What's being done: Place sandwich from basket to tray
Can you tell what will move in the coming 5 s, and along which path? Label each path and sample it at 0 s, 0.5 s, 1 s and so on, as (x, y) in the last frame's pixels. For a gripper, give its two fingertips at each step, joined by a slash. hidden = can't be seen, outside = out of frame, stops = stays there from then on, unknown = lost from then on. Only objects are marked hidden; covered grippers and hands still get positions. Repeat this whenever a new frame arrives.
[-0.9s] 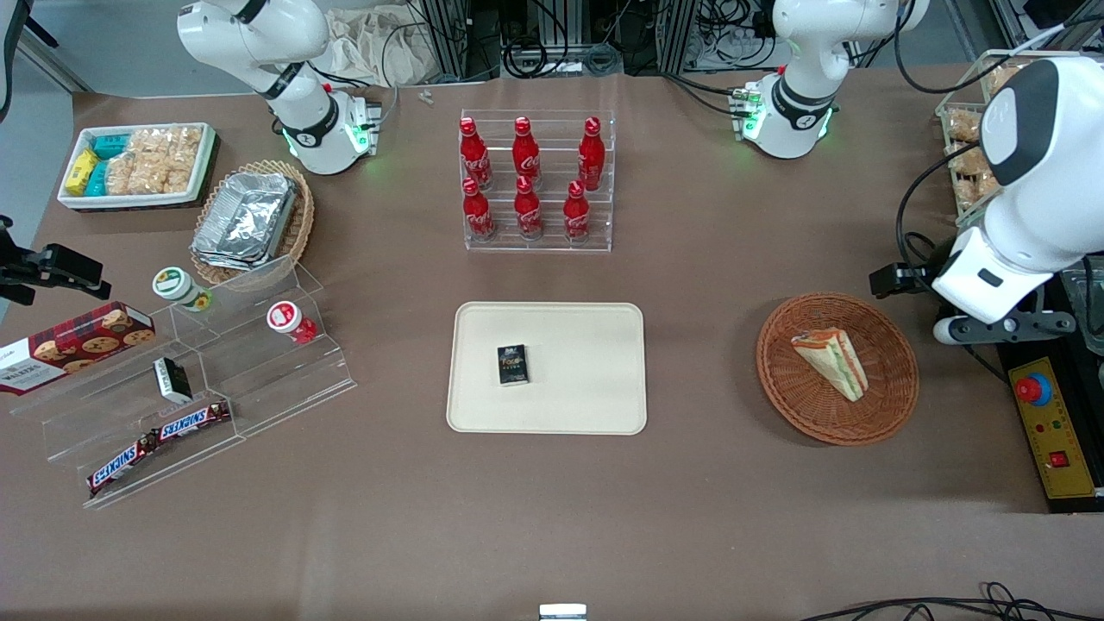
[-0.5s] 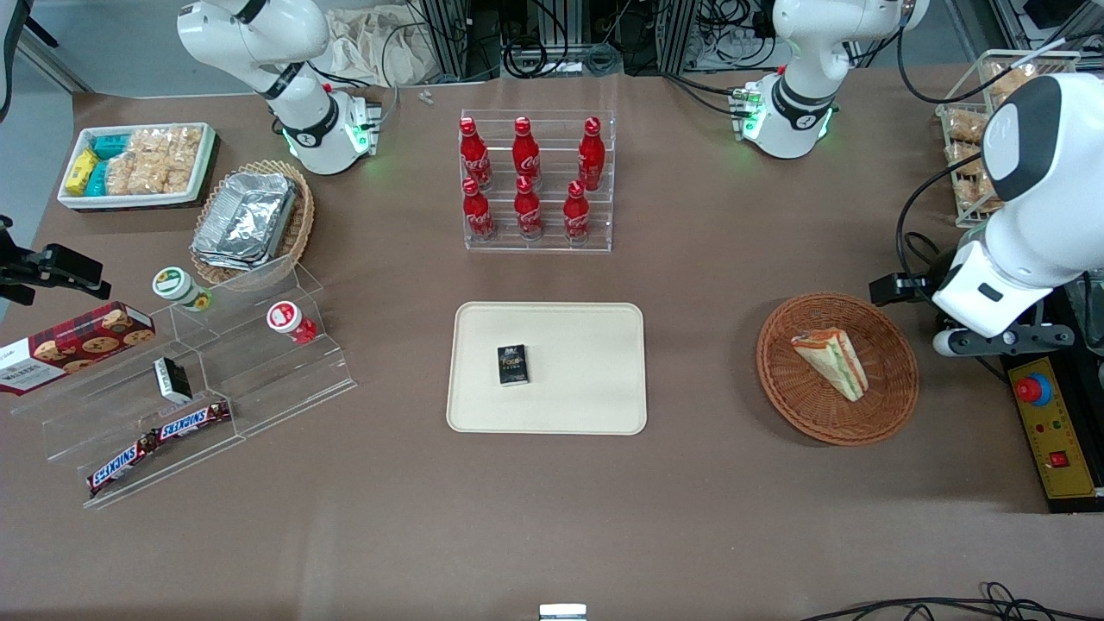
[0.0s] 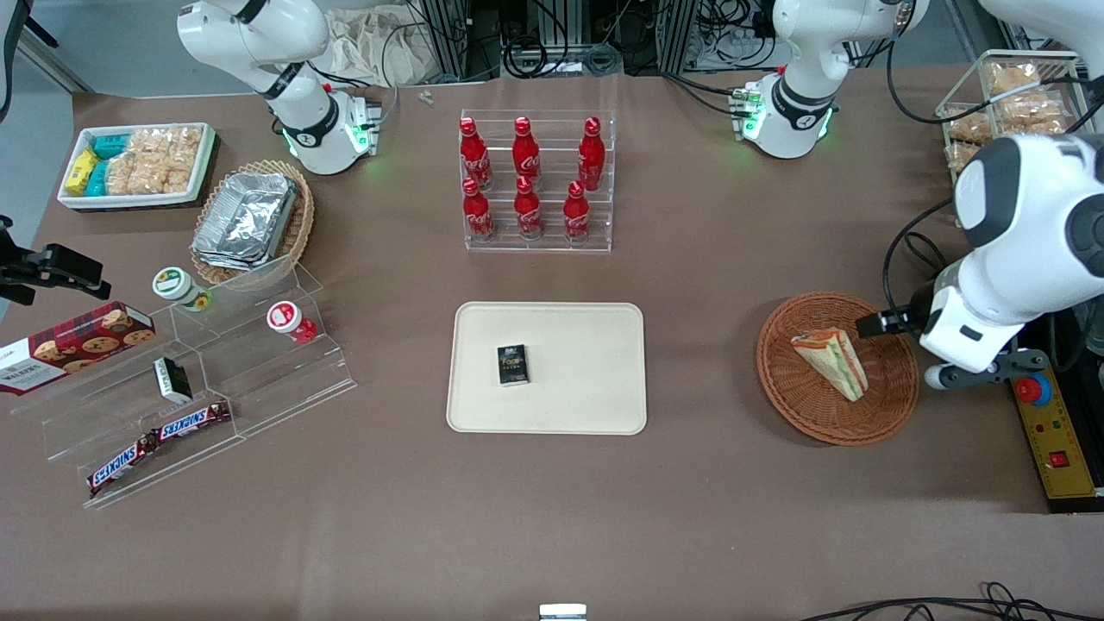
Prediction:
wrapped triangular sandwich: (831, 361) (831, 361) (831, 361) (831, 361) (831, 361) (831, 361) (832, 361) (826, 360) (796, 352) (776, 347) hidden
gripper: (868, 342)/(925, 328) (853, 375)/(895, 347) (840, 384)/(877, 353) (834, 384)/(868, 354) (828, 384)/(860, 354) (830, 380)/(853, 359) (829, 378)/(852, 356) (838, 372)/(846, 366) (856, 356)/(865, 350) (701, 334)/(712, 332) (610, 350)/(622, 349)

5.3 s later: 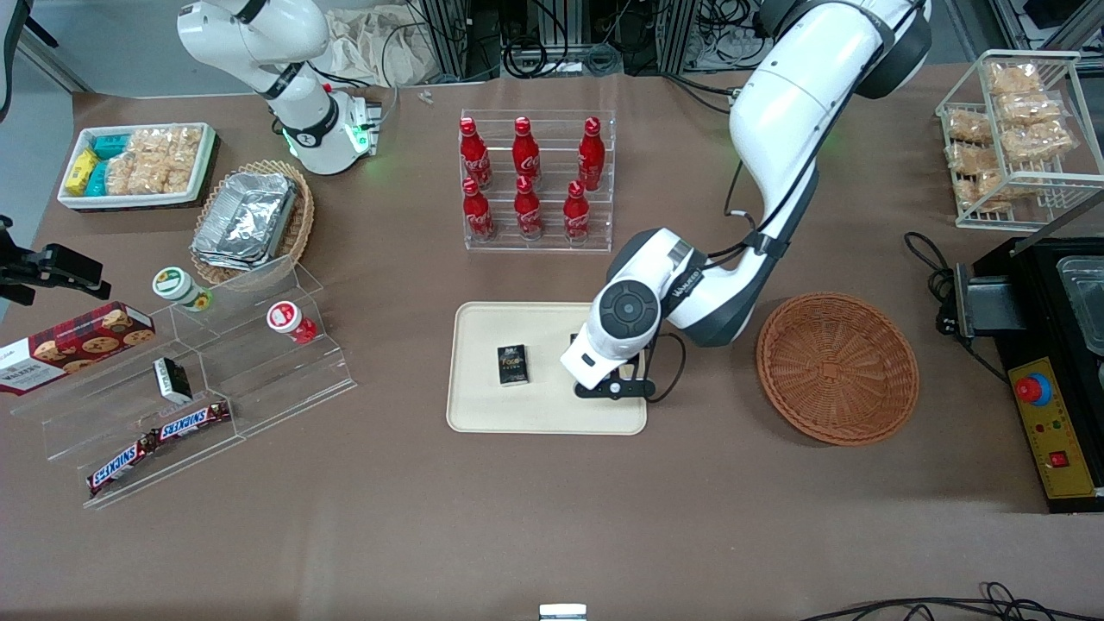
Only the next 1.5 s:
gripper: (601, 353)/(614, 352) (590, 355)/(626, 354) (589, 354)/(639, 353) (675, 295)/(734, 290)

